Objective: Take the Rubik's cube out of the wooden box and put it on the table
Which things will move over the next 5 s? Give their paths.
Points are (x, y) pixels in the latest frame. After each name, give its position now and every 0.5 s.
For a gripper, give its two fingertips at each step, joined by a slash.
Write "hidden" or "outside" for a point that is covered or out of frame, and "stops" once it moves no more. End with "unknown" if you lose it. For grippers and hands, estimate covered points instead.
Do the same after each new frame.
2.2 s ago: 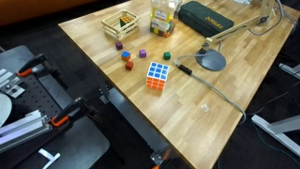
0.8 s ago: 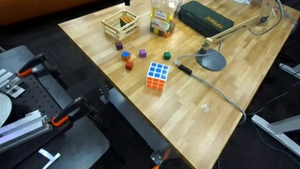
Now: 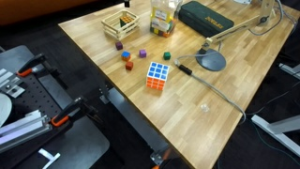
black robot gripper: (127, 7)/(135, 0) (124, 7)/(133, 0) (123, 7)/(132, 1) (120, 13)/(131, 6) (119, 13)/(131, 7) (121, 19)/(133, 14) (121, 19)/(133, 14) (117, 22)/(131, 17) stops

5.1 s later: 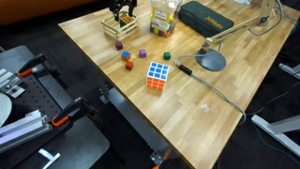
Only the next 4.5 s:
black-framed Rubik's cube: (126, 22) (126, 22) (127, 23) (126, 19) (121, 11) (132, 15) (136, 29) (134, 36) (131, 36) (130, 36)
black robot gripper: (117, 21)/(131, 16) (119, 25)/(132, 20) (123, 24)/(131, 20) (124, 18)/(128, 16) (119, 8)/(124, 6) (127, 11)/(134, 8) (132, 24)/(139, 21) (128, 29)/(138, 26) (121, 27)/(137, 23) (118, 26)/(136, 21)

